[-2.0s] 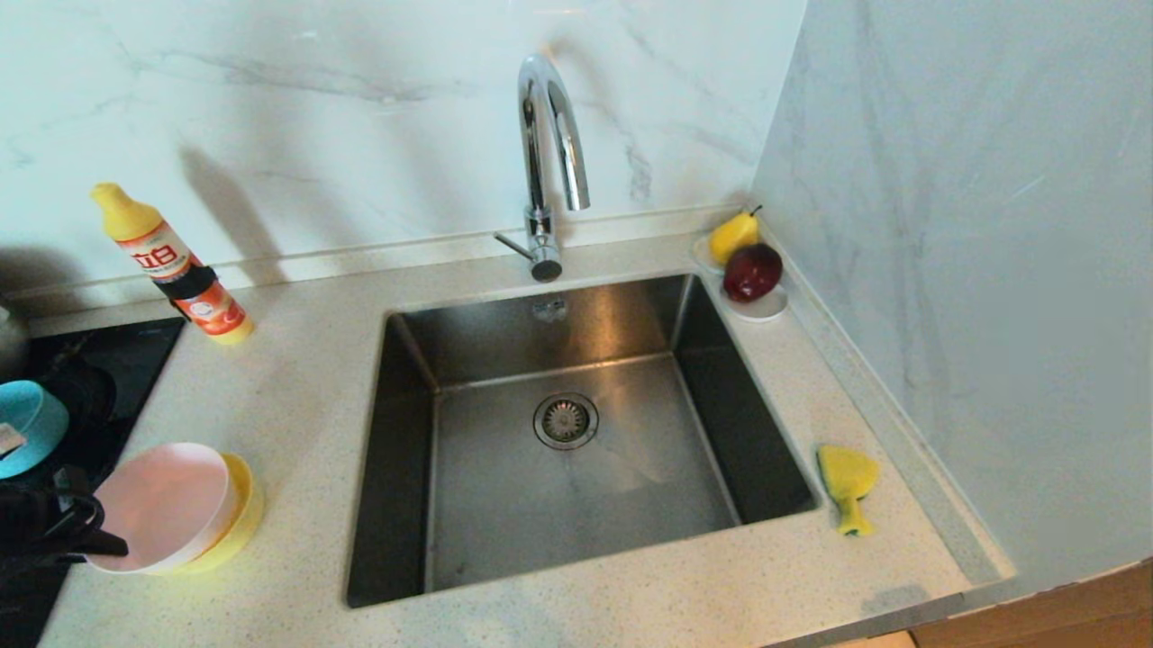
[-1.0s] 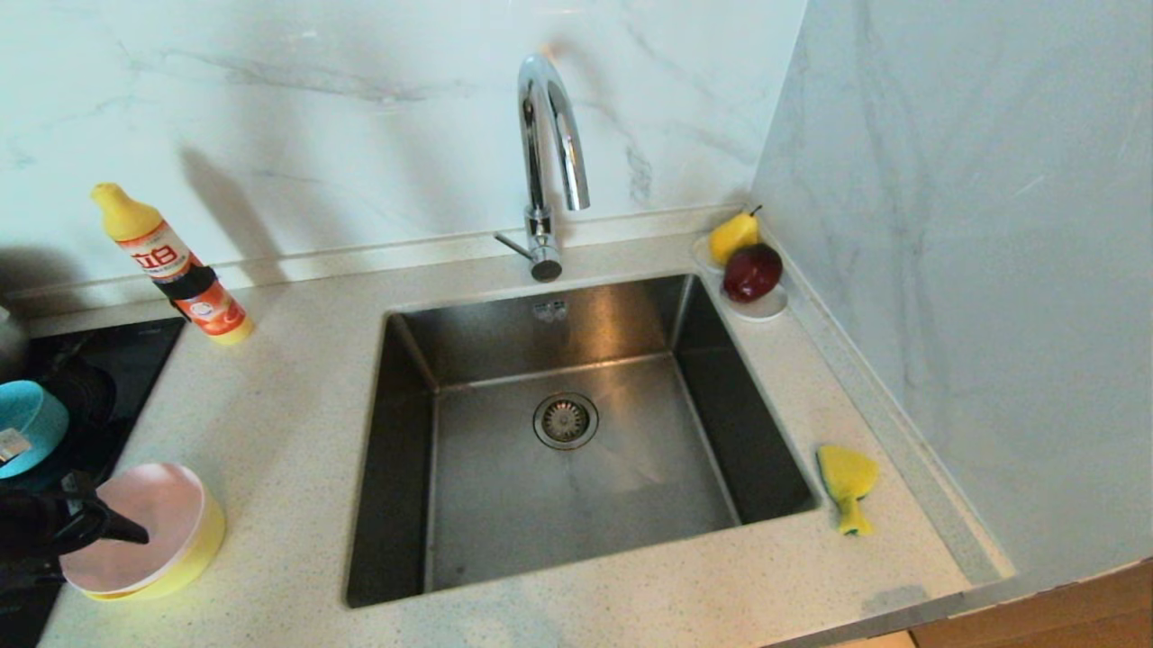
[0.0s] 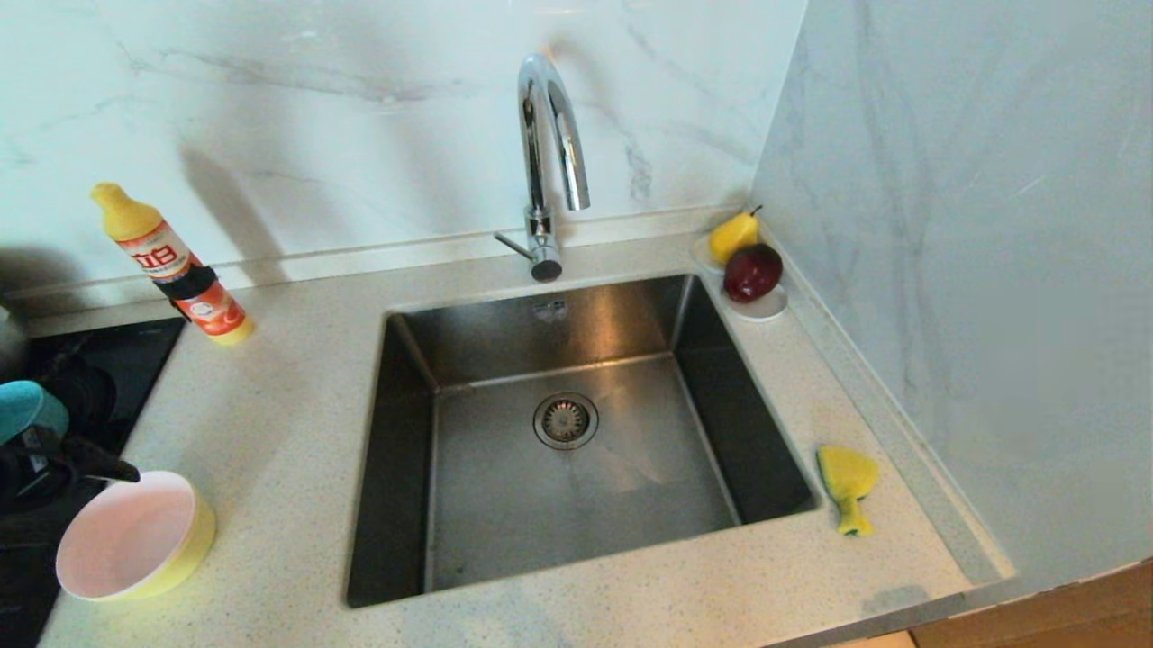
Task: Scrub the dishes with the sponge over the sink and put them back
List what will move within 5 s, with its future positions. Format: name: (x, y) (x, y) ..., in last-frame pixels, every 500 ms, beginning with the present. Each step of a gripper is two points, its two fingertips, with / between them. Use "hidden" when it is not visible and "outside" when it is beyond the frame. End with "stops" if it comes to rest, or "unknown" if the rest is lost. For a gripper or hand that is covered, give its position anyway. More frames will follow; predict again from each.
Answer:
blue bowl: (9, 430) (9, 430) (9, 430) (9, 430) (9, 430) (8, 431) (8, 432) (5, 443) (0, 463) (2, 439) (57, 432)
robot's left gripper: (36, 543)/(133, 474) (9, 465)/(49, 431) outside outside outside outside outside outside outside outside (21, 480)/(23, 478)

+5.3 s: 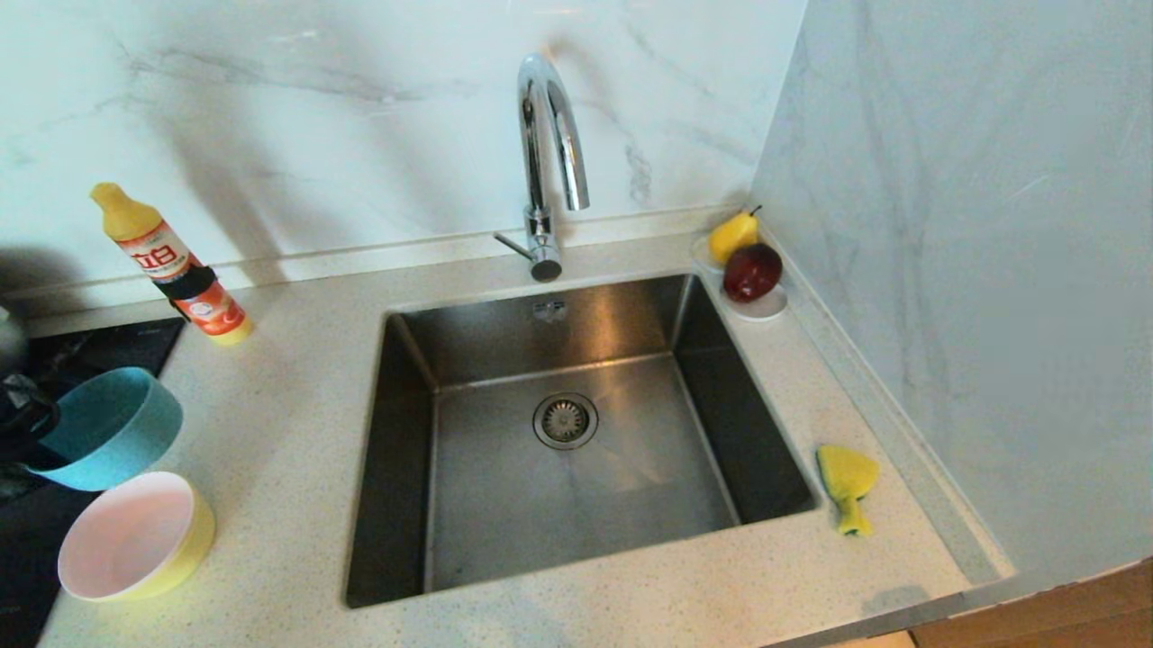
pink bowl: (132, 536) (131, 536) (128, 527) (132, 536) (131, 537) (126, 540) (126, 541) (122, 541) (111, 547) (101, 553) (101, 553)
yellow bowl: (141, 538) (140, 538) (137, 532) (141, 538) (140, 539) (135, 542) (135, 544) (131, 545) (121, 551) (112, 556) (112, 556)
blue bowl: (103, 430) (119, 445) (128, 454) (130, 460) (126, 475) (114, 487) (95, 503) (98, 523) (93, 534) (88, 545) (88, 545)
robot's left gripper: (60, 476)/(62, 475) (76, 489)/(78, 488) (90, 504)/(93, 503) (86, 504)/(88, 503) (81, 522)/(83, 521) (68, 534)/(70, 532) (41, 556)/(43, 555) (50, 570)/(53, 568) (31, 587)/(79, 552) outside/(67, 474) (11, 401)/(49, 384)

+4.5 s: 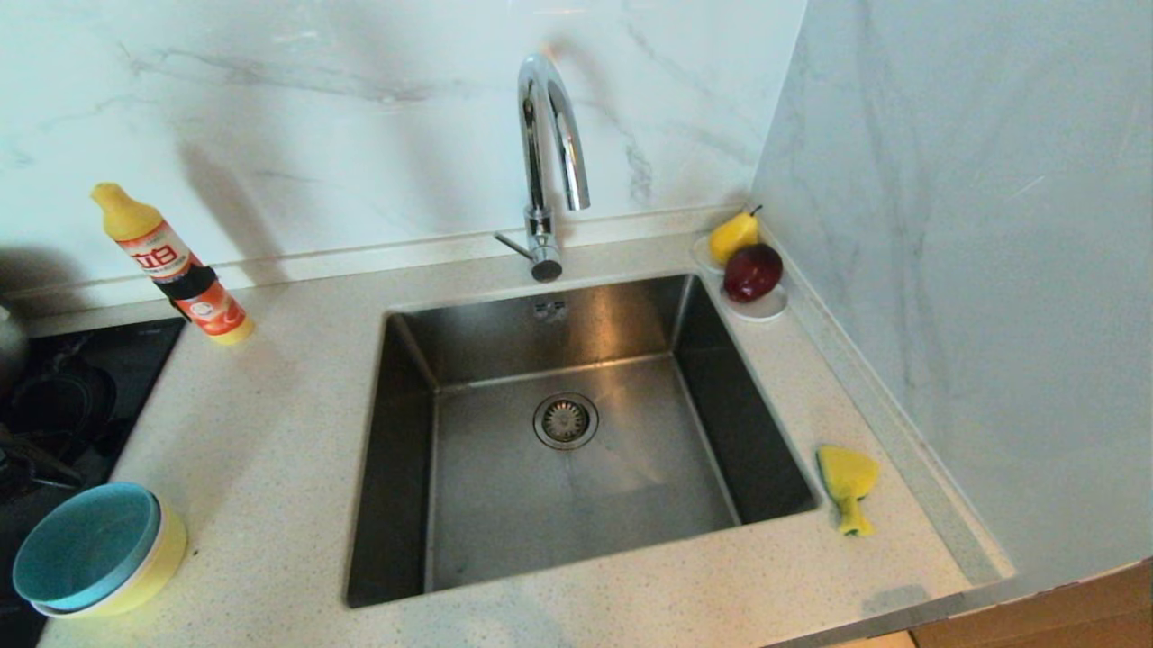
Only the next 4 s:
robot's left gripper: outside/(70, 482) outside/(47, 391) (165, 304)/(166, 304) (115, 275)/(117, 275) outside outside outside outside outside

